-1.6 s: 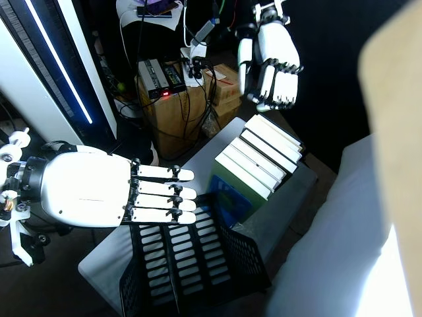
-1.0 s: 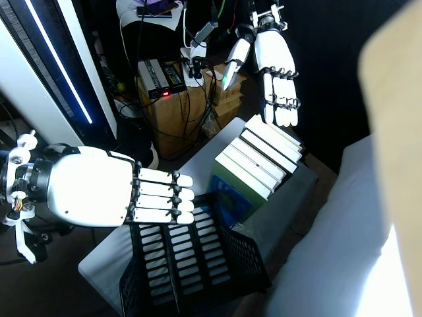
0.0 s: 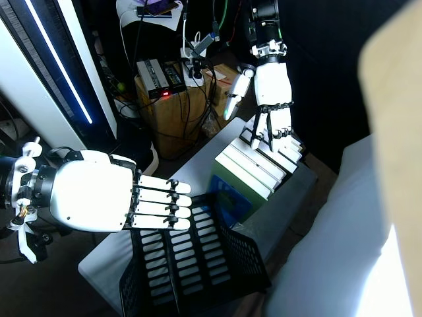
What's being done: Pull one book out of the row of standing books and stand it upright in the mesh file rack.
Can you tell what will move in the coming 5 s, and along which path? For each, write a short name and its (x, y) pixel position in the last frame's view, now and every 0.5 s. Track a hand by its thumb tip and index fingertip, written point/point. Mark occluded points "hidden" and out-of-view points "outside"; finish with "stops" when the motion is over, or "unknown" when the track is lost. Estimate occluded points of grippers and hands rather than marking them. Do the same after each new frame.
beige book: (249, 170) (248, 169) (246, 168) (246, 168) (247, 168) (247, 168) (246, 167) (237, 160) (229, 155) (226, 153) (224, 152)
left robot hand: (139, 168)/(190, 189) (138, 169)/(188, 191) (136, 171)/(186, 192) (135, 171)/(185, 194) (135, 172)/(184, 195) (134, 173)/(183, 196) (133, 175)/(182, 196) (132, 176)/(181, 198) (132, 176)/(180, 200) stops
right robot hand: (226, 119)/(254, 148) (220, 120)/(247, 148) (213, 122)/(241, 149) (212, 120)/(240, 150) (214, 119)/(241, 150) (215, 119)/(242, 148) (213, 117)/(239, 145) (201, 108)/(225, 137) (189, 98)/(208, 129) (180, 93)/(199, 125) (177, 86)/(194, 120)

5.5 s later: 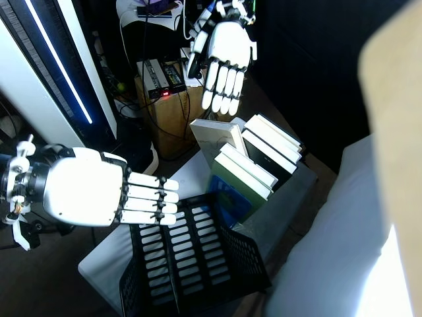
left robot hand: (131, 166)/(177, 186) (154, 146)/(197, 151) (179, 144)/(208, 128) (189, 134)/(216, 115) (196, 128)/(224, 106) (197, 126)/(231, 100) (197, 128)/(233, 103) (195, 132)/(232, 111) (196, 135)/(231, 116) (197, 137)/(229, 119) (198, 139)/(228, 122)
right robot hand: (190, 77)/(204, 108) (236, 61)/(283, 86) (270, 67)/(326, 80) (272, 64)/(326, 73) (273, 62)/(326, 69) (272, 61)/(325, 67) (275, 62)/(325, 65) stops

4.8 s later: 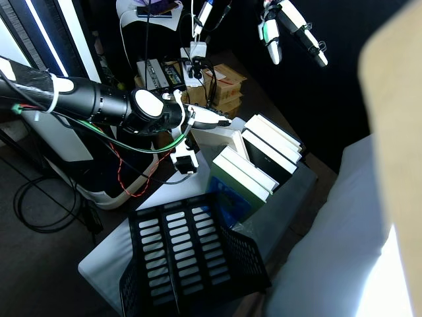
beige book: (224, 153) (224, 153) (224, 153) (220, 160) (221, 159) (222, 159) (228, 160) (233, 162) (235, 163) (241, 165) (251, 179)
green book: (237, 191) (237, 191) (236, 192) (231, 196) (232, 195) (232, 196) (231, 198) (230, 199) (230, 199) (231, 198) (234, 194)
hardcover book with white pages: (243, 181) (243, 181) (243, 182) (239, 188) (239, 187) (239, 187) (238, 189) (238, 191) (238, 191) (239, 190) (241, 185)
left robot hand: (198, 139)/(228, 122) (199, 139)/(229, 123) (199, 139)/(228, 124) (198, 149)/(222, 133) (198, 147)/(222, 131) (198, 146)/(222, 130) (199, 144)/(226, 129) (201, 144)/(229, 130) (204, 145)/(233, 131) (208, 148)/(239, 134) (216, 155)/(249, 144)
right robot hand: (276, 63)/(324, 65) (276, 62)/(326, 64) (278, 65)/(330, 69) (281, 71)/(338, 78) (284, 72)/(343, 78) (284, 72)/(344, 79) (284, 72)/(346, 78) (283, 73)/(344, 80) (280, 76)/(341, 86) (278, 82)/(337, 92) (277, 85)/(335, 96)

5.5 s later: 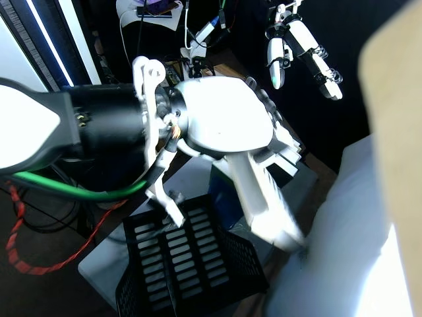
beige book: (260, 195) (251, 209) (241, 222) (231, 229) (221, 231) (211, 232) (212, 226) (207, 230) (194, 234) (207, 234) (211, 248)
green book: (237, 188) (239, 184) (241, 179) stops
hardcover book with white pages: (244, 180) (246, 176) (248, 171) stops
left robot hand: (226, 163)/(260, 156) (215, 166)/(257, 162) (204, 170)/(255, 168) (197, 175)/(248, 176) (192, 182)/(237, 185) (187, 189)/(227, 194) (190, 188)/(223, 193) (192, 203)/(218, 208) (188, 215)/(216, 215) (201, 211)/(229, 208) (203, 224)/(231, 223)

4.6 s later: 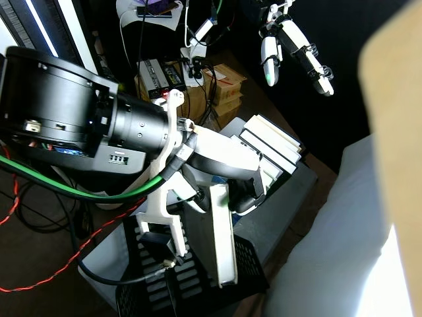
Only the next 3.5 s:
beige book: (211, 234) (211, 252) (211, 255) (209, 249) (208, 242) (207, 238) stops
left robot hand: (205, 209)/(232, 206) (202, 228)/(231, 228) (199, 234)/(234, 230) (196, 232)/(239, 221) (193, 229)/(243, 211) (185, 205)/(248, 200) (175, 165)/(253, 175) (164, 155)/(221, 162)
right robot hand: (271, 85)/(327, 95) (271, 87)/(328, 94) (272, 88)/(328, 93) (272, 87)/(327, 92) (272, 87)/(327, 92) (270, 88)/(326, 93) (266, 87)/(324, 92) (258, 77)/(325, 89)

